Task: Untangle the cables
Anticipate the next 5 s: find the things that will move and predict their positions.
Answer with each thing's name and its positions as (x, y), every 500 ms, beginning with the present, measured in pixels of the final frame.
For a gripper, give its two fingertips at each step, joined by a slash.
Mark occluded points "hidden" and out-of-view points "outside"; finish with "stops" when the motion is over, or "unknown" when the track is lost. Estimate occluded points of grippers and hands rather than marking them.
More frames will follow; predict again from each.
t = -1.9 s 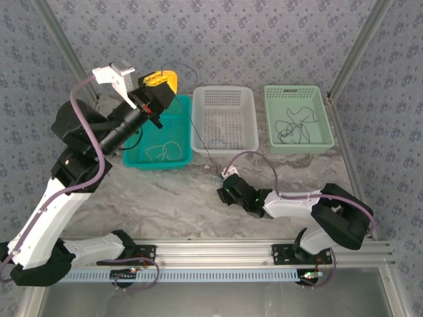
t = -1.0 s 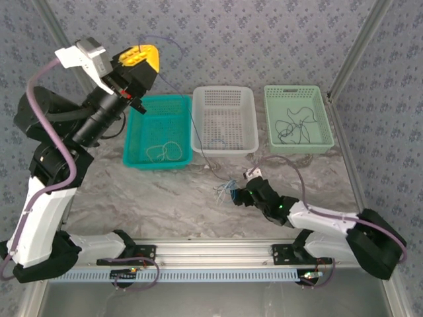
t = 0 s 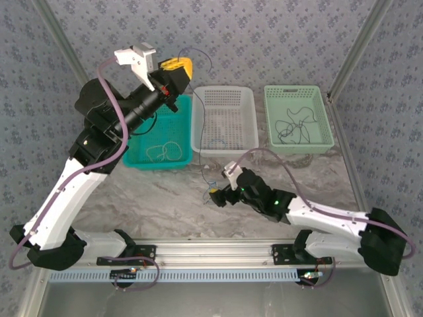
black cable: (203, 119) (199, 117) (191, 114) (178, 109) (184, 106) (194, 110) (198, 112) (200, 114) (237, 145) (259, 176) (266, 187)
blue cable: (211, 193) (210, 190) (212, 186) (217, 183) (217, 185) (212, 189) (210, 190) (210, 191) (214, 193) (240, 193) (249, 192)
white cable: (211, 194) (209, 191) (211, 185) (216, 178) (214, 180) (210, 185) (208, 188) (209, 190) (215, 195) (238, 194) (247, 193)
white cable: (211, 194) (209, 191) (211, 186) (216, 180) (214, 182) (210, 186) (209, 189) (210, 191) (215, 195) (238, 194) (247, 193)
robot's left gripper: (190, 61)/(190, 61) (190, 59)/(190, 59) (169, 49)/(169, 49) (136, 26)/(136, 26) (144, 25)/(144, 25) (176, 42)/(176, 42) (177, 40)/(177, 40) (179, 46)/(179, 46) (170, 53)/(180, 58) (203, 95)/(219, 103) (228, 156)/(236, 167)
robot's right gripper: (213, 189)/(232, 174) (197, 178)/(212, 166) (204, 182)/(214, 175) (220, 190)/(231, 184) (229, 191)/(244, 185) (229, 189)/(248, 179) (204, 191)/(222, 175) (190, 178)/(197, 170) (211, 172)/(212, 171) (246, 168)/(247, 168) (249, 163)/(249, 163)

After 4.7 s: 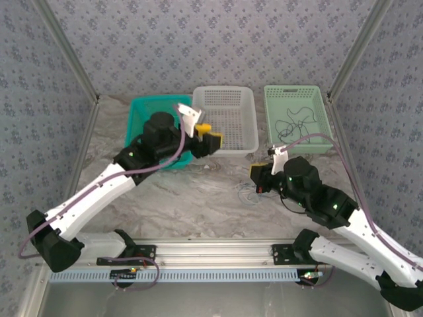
black cable: (268, 188) (264, 186) (261, 185) (258, 184) (258, 184) (258, 182) (258, 181) (260, 174) (265, 168) (271, 154) (284, 136)
blue cable: (250, 193) (248, 191) (247, 189) (246, 188) (245, 187) (245, 188) (245, 187) (243, 189) (243, 190) (244, 188) (243, 186)
robot's left gripper: (211, 128)/(223, 136) (237, 163)/(244, 173) (245, 167)/(251, 175) (248, 162)/(250, 164) (249, 162)/(252, 166) (245, 164)/(251, 172) (250, 163)/(252, 165) (249, 168)/(250, 169) (240, 179)/(241, 180) (235, 176)/(236, 178) (229, 177)/(231, 179)
robot's right gripper: (250, 167)/(251, 167) (246, 158)/(246, 158) (242, 155)/(243, 155) (241, 152)/(242, 152) (241, 151)/(242, 151) (240, 152)/(241, 152) (241, 151)/(242, 151) (245, 144)/(246, 144) (255, 124)/(255, 124) (263, 101)/(264, 101) (287, 84)/(288, 84)

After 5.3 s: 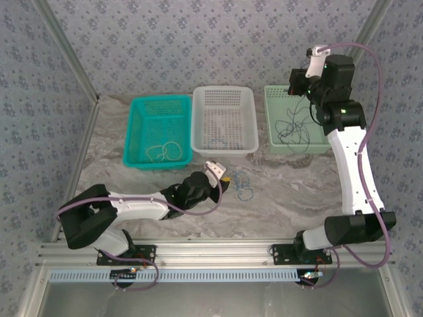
black cable: (295, 129) (291, 129) (287, 130) (286, 129) (285, 129) (284, 129) (283, 128) (283, 127) (285, 127) (290, 129) (293, 129)
robot's left gripper: (225, 177)/(228, 179) (222, 177)/(225, 179) (219, 176)/(223, 179) (218, 176)/(222, 178) (217, 178)/(221, 180) (218, 178)/(221, 181) (218, 178)/(221, 181) (218, 179)/(221, 181) (218, 180)/(222, 182) (214, 180)/(219, 182) (215, 182)/(221, 187)
robot's right gripper: (294, 72)/(295, 72) (298, 66)/(299, 66) (281, 108)/(294, 113) (291, 111)/(306, 116) (292, 148)/(304, 152) (286, 158)/(297, 161) (292, 153)/(297, 155) (296, 151)/(296, 151) (301, 123)/(301, 123) (292, 130)/(308, 135) (265, 154)/(281, 156)

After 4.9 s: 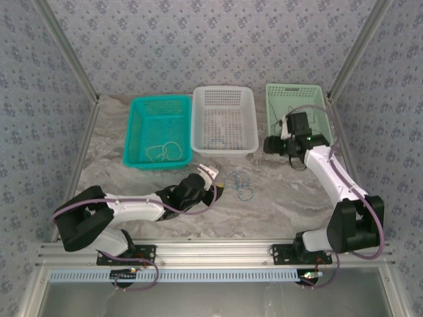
blue cable: (241, 186) (240, 186) (240, 186) (239, 187) (232, 182) (232, 179) (227, 176) (224, 162) (219, 142) (214, 122) (212, 112)
white cable: (242, 188) (241, 188) (241, 188) (240, 188) (235, 188) (235, 187) (232, 188) (233, 188) (243, 197) (245, 198) (247, 199)
white cable: (242, 188) (241, 188) (241, 188) (240, 188) (235, 188) (235, 187) (232, 188) (233, 188) (243, 197) (246, 198) (249, 199)
robot's left gripper: (214, 181)/(221, 186) (222, 184)/(228, 190) (227, 188)/(228, 189) (226, 179)/(226, 179) (222, 169)/(222, 169) (226, 169)/(226, 169) (228, 164)/(228, 164) (219, 135)/(219, 135) (209, 119)/(209, 119) (200, 106)/(200, 106) (197, 86)/(197, 86)
robot's right gripper: (268, 146)/(284, 148) (261, 169)/(277, 172) (261, 171)/(276, 175) (254, 174)/(270, 176) (241, 176)/(259, 171) (233, 172)/(252, 167) (224, 165)/(243, 162) (228, 180)/(246, 177) (238, 185)/(257, 183) (246, 184)/(266, 185) (246, 178)/(267, 179)

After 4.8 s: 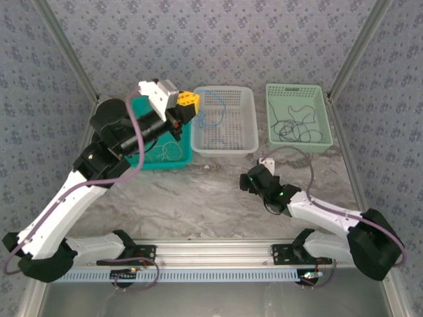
blue cable: (211, 110) (214, 114) (218, 118) (222, 127) (224, 131) stops
white cable: (247, 199) (247, 199) (247, 199) (247, 199) (247, 199) (247, 199) (247, 199) (247, 199) (247, 199) (245, 198) (242, 186)
white cable: (249, 199) (249, 199) (249, 199) (249, 199) (249, 199) (249, 199) (249, 199) (249, 199) (249, 199) (247, 198) (244, 190)
robot's left gripper: (198, 97)/(198, 97) (207, 84)/(207, 84) (217, 96)/(217, 96) (217, 107)/(221, 108) (212, 115)/(226, 119) (212, 140)/(229, 154) (217, 168)/(231, 184) (234, 184)/(241, 200) (240, 191)/(244, 207) (245, 196)/(245, 196) (240, 171)/(240, 171)
robot's right gripper: (246, 177)/(266, 179) (248, 183)/(269, 183) (252, 185)/(273, 186) (256, 192)/(275, 194) (255, 192)/(275, 195) (258, 188)/(279, 192) (258, 185)/(280, 190) (265, 181)/(286, 188) (272, 184)/(293, 193) (271, 185)/(291, 193) (260, 185)/(280, 190)

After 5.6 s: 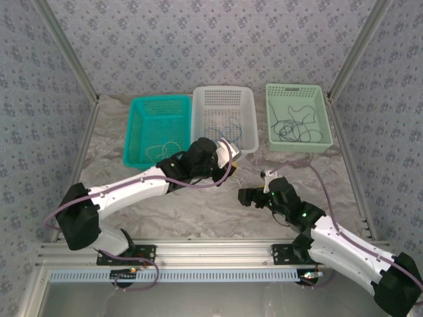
white cable: (239, 178) (232, 173) (218, 161) (197, 146) (178, 132) (164, 124) (160, 132) (157, 141) stops
white cable: (242, 184) (244, 185) (246, 184) (248, 184) (248, 184) (247, 183) (244, 182) (241, 181) (241, 178) (241, 173) (242, 170)
robot's left gripper: (235, 166)/(235, 166) (233, 162)/(233, 162) (202, 139)/(202, 139) (179, 113)/(179, 113) (162, 104)/(162, 104) (149, 100)/(149, 100) (141, 125)/(154, 122) (198, 142)/(210, 151) (220, 160)/(228, 169) (222, 163)/(230, 169) (229, 165)/(236, 170)
robot's right gripper: (240, 190)/(259, 188) (240, 191)/(243, 190) (253, 190)/(254, 190) (258, 196)/(259, 196) (259, 196)/(260, 196) (257, 196)/(258, 196) (254, 189)/(255, 189) (249, 184)/(250, 184) (244, 183)/(244, 183) (246, 179)/(246, 179) (245, 177)/(246, 177)

